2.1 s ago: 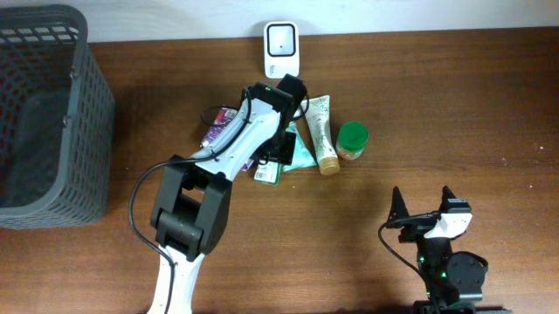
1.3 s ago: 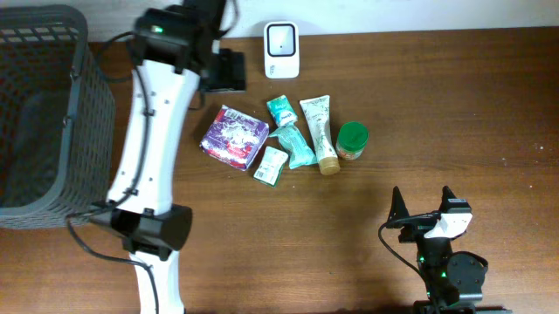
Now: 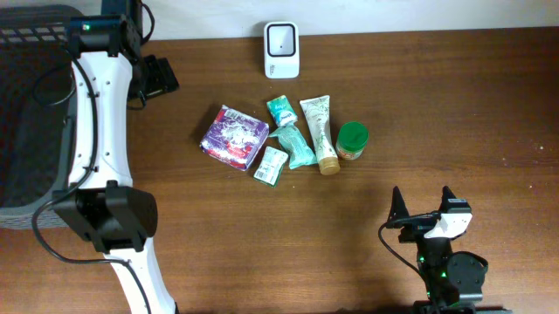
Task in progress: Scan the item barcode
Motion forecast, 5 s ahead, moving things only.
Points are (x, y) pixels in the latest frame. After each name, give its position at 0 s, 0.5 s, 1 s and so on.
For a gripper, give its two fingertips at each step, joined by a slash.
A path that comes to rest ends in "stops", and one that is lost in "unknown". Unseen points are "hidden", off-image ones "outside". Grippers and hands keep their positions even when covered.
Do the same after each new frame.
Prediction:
jar with green lid: (352, 140) (352, 140) (352, 140) (352, 140) (352, 141) (349, 142) (371, 141) (365, 141) (364, 140) (362, 143) (359, 144)
robot's right gripper: (397, 189)/(441, 188) (371, 219)/(395, 186) (388, 143)/(431, 134) (332, 143)/(367, 149) (335, 127)/(372, 136) (338, 138)/(369, 142) (361, 128)/(383, 126) (350, 138)/(383, 128) (356, 127)/(383, 139) (354, 138)/(377, 147) (351, 147)/(372, 139)

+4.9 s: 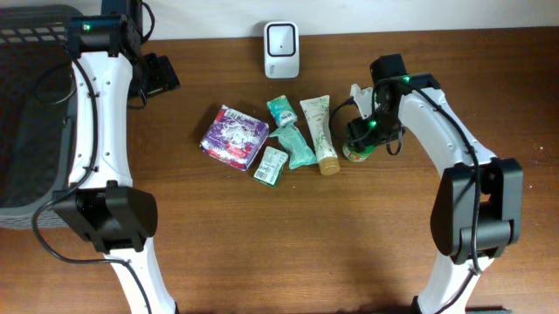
jar with green lid: (359, 144) (359, 144) (355, 146) (355, 127) hidden (327, 33) (383, 62) (478, 110) (554, 148) stops
robot's right gripper: (351, 147)/(372, 139) (348, 146)/(373, 137) (342, 145)/(367, 137) (346, 123)/(366, 117) (289, 28)/(310, 17) (289, 29)/(308, 19) (460, 51)/(483, 55) outside (458, 38)/(497, 48) (327, 124)/(330, 124) (307, 134)/(330, 130)

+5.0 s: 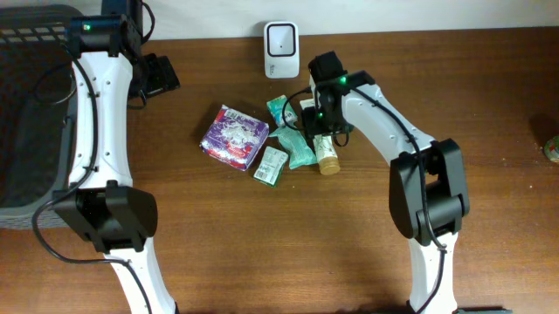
jar with green lid: (554, 148) (554, 148) (554, 148) hidden hidden hidden hidden (557, 160) stops
white tube with gold cap: (321, 134) (318, 101) (287, 49) (380, 67) (472, 85) (534, 121) (538, 128) stops
teal wipes pouch: (295, 146) (295, 146) (295, 146) (295, 146) (295, 146) (295, 146) (295, 146) (295, 146) (295, 146) (321, 145) (353, 144)
robot's right gripper: (307, 134)/(330, 130) (316, 102)/(318, 101) (282, 53)/(283, 53) (282, 29)/(283, 29) (448, 62)/(449, 62) (546, 113)/(554, 125) (435, 71)/(462, 89) (289, 136)/(319, 134) (285, 148)/(304, 140) (297, 146)/(297, 146) (357, 144)/(365, 150)

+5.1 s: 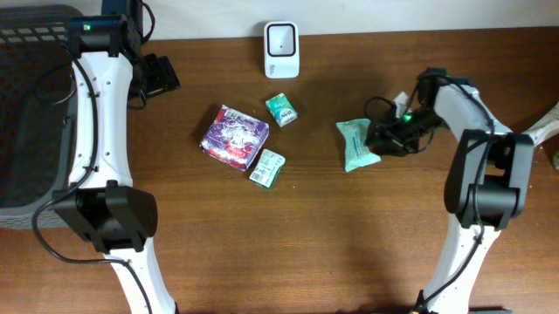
teal wipes pouch: (357, 144) (357, 144) (346, 139) (297, 80) (288, 42) (422, 66) (510, 116) (513, 114) stops
robot's right gripper: (367, 145)/(377, 152) (349, 134)/(372, 135) (347, 145)/(350, 145) (300, 33)/(301, 33) (274, 35)/(276, 35) (461, 78)/(462, 78) (453, 84)/(485, 103) (288, 99)/(313, 92) (279, 107)/(293, 104) (286, 109)/(286, 109) (299, 60)/(299, 60)

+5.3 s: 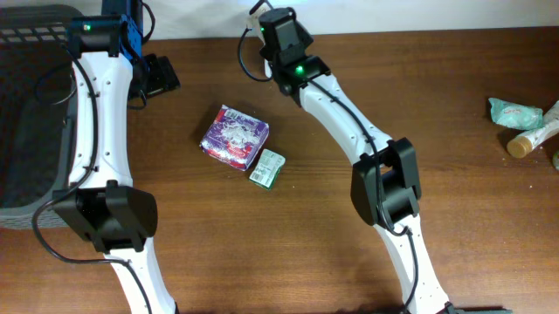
small green and white box: (267, 168) (267, 168) (267, 168) (267, 168) (267, 168) (267, 168) (267, 168) (267, 169) (256, 169) (272, 171) (272, 171)
robot's right gripper: (284, 27)/(284, 27) (329, 24)/(329, 24) (523, 92)/(525, 93) (489, 81)/(525, 102) (321, 107)/(357, 112) (259, 153)/(298, 147) (266, 153)/(301, 161) (258, 159)/(284, 172) (256, 164)/(268, 169) (280, 164)/(292, 164) (261, 159)/(294, 161)

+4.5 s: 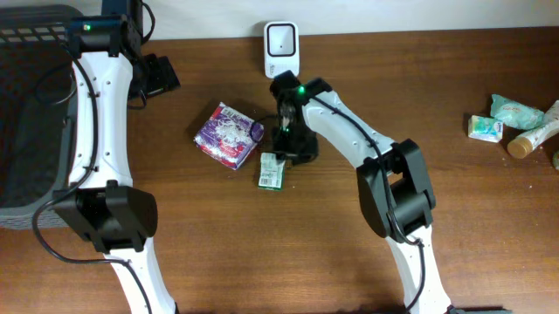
small green and white box: (272, 171) (272, 171) (272, 171) (252, 171) (279, 155) (306, 140) (305, 140) (302, 139) (304, 136) (323, 135) (342, 134)
robot's right gripper: (280, 164)/(292, 164) (261, 159)/(294, 161) (259, 171)/(288, 164) (264, 173)/(285, 167) (294, 159)/(304, 157) (337, 125)/(348, 130) (300, 125)/(325, 136) (298, 136)/(312, 143) (326, 124)/(326, 124) (283, 138)/(318, 149) (328, 141)/(344, 141)

